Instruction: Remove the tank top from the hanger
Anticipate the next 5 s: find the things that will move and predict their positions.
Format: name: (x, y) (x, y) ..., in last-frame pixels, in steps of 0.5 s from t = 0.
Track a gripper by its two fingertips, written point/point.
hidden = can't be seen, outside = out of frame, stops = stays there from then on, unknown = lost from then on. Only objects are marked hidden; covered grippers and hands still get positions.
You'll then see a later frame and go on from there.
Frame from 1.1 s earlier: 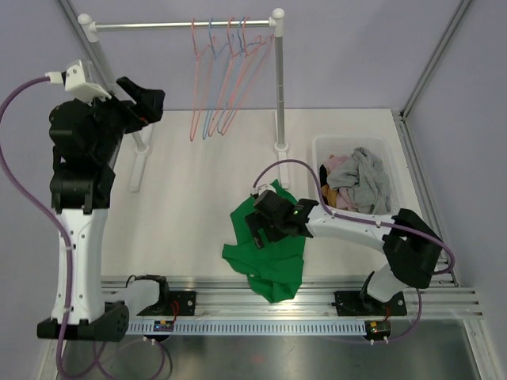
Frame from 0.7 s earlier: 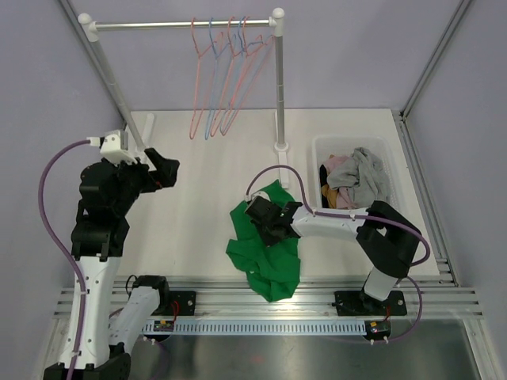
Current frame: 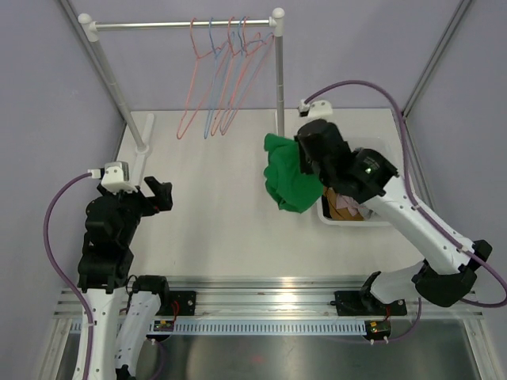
green tank top: (295, 173) (338, 153) (354, 168) (350, 170) (354, 169) (362, 170) (366, 168) stops
white laundry basket with clothes: (356, 180) (356, 180) (356, 180) (356, 180) (360, 181) (368, 183) stops
robot's left gripper: (140, 187)/(169, 183) (136, 187)/(166, 183) (135, 188)/(165, 183) (135, 188)/(165, 183) (135, 187)/(165, 183) (137, 187)/(167, 183) (128, 192)/(159, 184) (113, 209)/(146, 199) (117, 225)/(151, 219) (122, 225)/(155, 220) (122, 223)/(155, 219)
robot's right gripper: (306, 153)/(306, 153) (376, 123)/(376, 123) (333, 176)/(333, 176) (325, 176)/(325, 176) (323, 168)/(330, 174) (333, 148)/(353, 161) (345, 142)/(371, 154) (359, 178)/(391, 181) (372, 207)/(406, 209) (373, 207)/(407, 209) (370, 204)/(405, 205)

